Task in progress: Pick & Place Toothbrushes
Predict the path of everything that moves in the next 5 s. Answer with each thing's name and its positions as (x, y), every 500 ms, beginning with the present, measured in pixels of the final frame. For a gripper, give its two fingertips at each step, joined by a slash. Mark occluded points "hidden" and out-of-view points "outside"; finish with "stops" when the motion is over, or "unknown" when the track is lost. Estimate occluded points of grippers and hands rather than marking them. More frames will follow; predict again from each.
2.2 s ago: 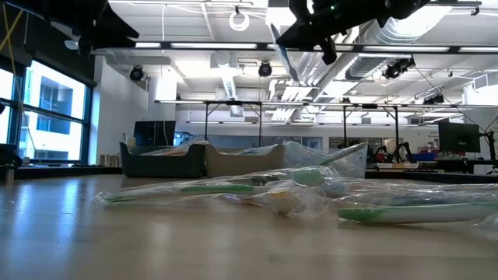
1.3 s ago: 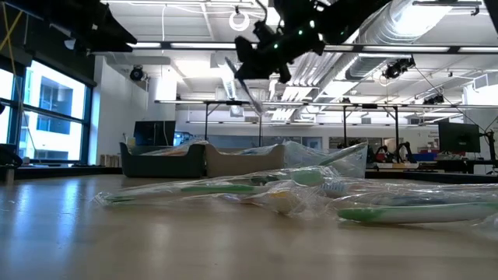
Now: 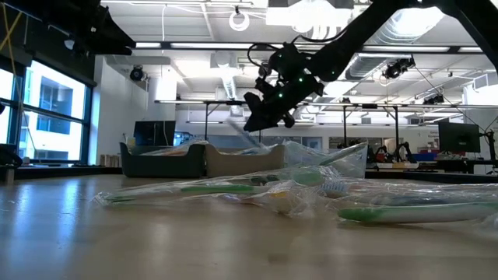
robot's left gripper: (133, 54)/(137, 47) (133, 54)/(137, 47) (131, 59)/(135, 52) (131, 59)/(135, 52) (131, 59)/(135, 52) (131, 59)/(135, 52) (126, 67)/(130, 61) stops
robot's right gripper: (246, 129)/(249, 130) (239, 123)/(245, 125) (236, 89)/(240, 91) (236, 70)/(240, 73) (244, 91)/(248, 95) (274, 115)/(280, 120) (334, 128)/(344, 130) (412, 124)/(417, 122) (471, 145)/(471, 145) (477, 143)/(478, 143) (474, 149)/(475, 149)

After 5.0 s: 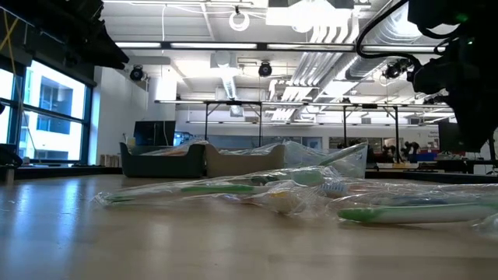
wrapped white and pink toothbrush: (469, 191) (469, 191) (469, 191) (469, 191) (469, 191) (469, 191) (472, 190) (469, 184) (450, 171) (432, 158) (335, 102)
robot's left gripper: (125, 68)/(129, 62) (125, 68)/(130, 62) (125, 68)/(129, 62) (125, 68)/(129, 62) (125, 68)/(129, 62) (125, 68)/(129, 62) (125, 68)/(129, 62) (125, 68)/(129, 62) (125, 68)/(130, 62) (127, 66)/(132, 59) (149, 32)/(151, 21)
robot's right gripper: (474, 149)/(475, 149) (460, 148)/(474, 150) (451, 146)/(466, 149) (441, 145)/(456, 148) (458, 175)/(474, 180) (474, 195)/(490, 198) (480, 202)/(490, 203) (483, 203)/(489, 203) (471, 192)/(476, 193) (420, 160)/(424, 161) (326, 100)/(328, 103)

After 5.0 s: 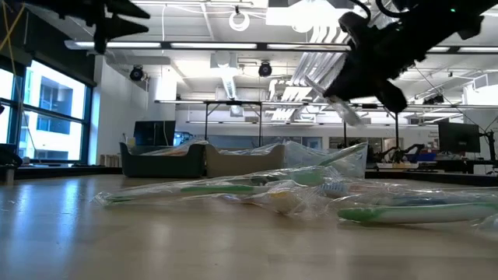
wrapped white and pink toothbrush: (335, 102) (303, 53) (278, 44) (252, 35) (238, 33) (233, 35) (231, 40) (232, 45) (233, 48) stops
robot's left gripper: (149, 32)/(151, 21) (181, 37)/(182, 25) (198, 30)/(198, 19) (199, 27)/(198, 15) (200, 18)/(198, 6) (218, 27)/(218, 15) (227, 28)/(226, 15) (231, 32)/(230, 19) (232, 31)/(231, 24) stops
robot's right gripper: (326, 100)/(328, 103) (298, 50)/(299, 53) (295, 37)/(296, 40) (257, 27)/(258, 30) (228, 31)/(229, 34) (227, 32)/(228, 35) (227, 40)/(229, 42) (228, 46)/(230, 48) (228, 46)/(230, 49) (227, 44)/(229, 47) (222, 35)/(228, 49)

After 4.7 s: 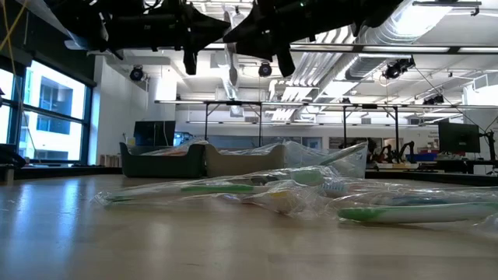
wrapped white and pink toothbrush: (231, 51) (231, 51) (230, 51) (203, 67) (169, 87) (164, 111) (163, 129) (165, 135) (168, 142) (166, 156) (166, 156)
robot's left gripper: (232, 29)/(231, 26) (231, 29)/(231, 27) (231, 28)/(231, 27) (207, 35)/(207, 33) (179, 65)/(179, 65) (185, 99)/(186, 100) (177, 110)/(178, 110) (176, 132)/(176, 133) (173, 133)/(177, 135) (171, 126)/(179, 129) (182, 99)/(189, 94)
robot's right gripper: (224, 40)/(228, 47) (221, 36)/(229, 52) (243, 18)/(252, 37) (263, 17)/(270, 36) (264, 23)/(273, 41) (264, 22)/(273, 41) stops

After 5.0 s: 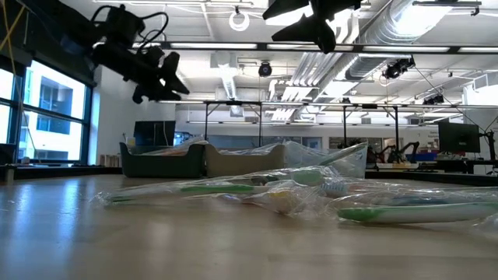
wrapped orange toothbrush: (358, 190) (358, 190) (358, 190) (358, 190) (358, 190) (358, 190) (358, 190) (358, 190) (358, 190) (355, 186) (337, 157)
robot's left gripper: (182, 99)/(189, 94) (196, 70)/(201, 61) (190, 45)/(191, 31) (188, 36)/(187, 20) (182, 22)/outside (172, 7)/outside (181, 3)/outside (181, 5)/outside (181, 5)/outside (181, 5)/outside (183, 9)/outside
robot's right gripper: (264, 19)/(272, 38) (264, 22)/(274, 40) (263, 12)/(272, 31) outside/(273, 6) outside (328, 30)/(324, 45) (338, 107)/(334, 113) (357, 183)/(351, 181) (359, 200)/(354, 197) (357, 198)/(356, 198) (335, 163)/(335, 163)

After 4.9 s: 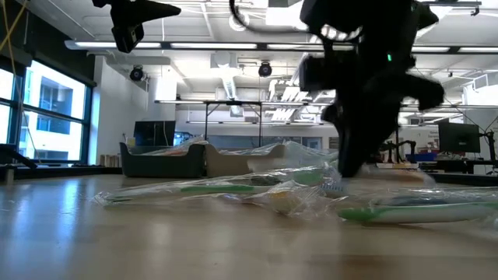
wrapped orange toothbrush: (345, 172) (304, 98) (267, 51) (258, 26) (257, 26) (256, 26) (255, 26) (254, 36) stops
robot's left gripper: (181, 6)/outside (185, 18)/outside (187, 22)/(188, 5) (191, 37)/(192, 22) (208, 33)/(209, 20) (222, 22)/(222, 8) (240, 20)/(239, 5) (248, 18)/(247, 3) (249, 19)/(248, 4) (249, 16)/(248, 8) (249, 13)/(249, 12)
robot's right gripper: (346, 181)/(345, 181) (302, 103)/(302, 104) (264, 54)/(264, 55) (257, 30)/(258, 30) (251, 20)/(252, 21) (251, 24)/(252, 24) (252, 28)/(253, 29) (249, 35)/(249, 35) stops

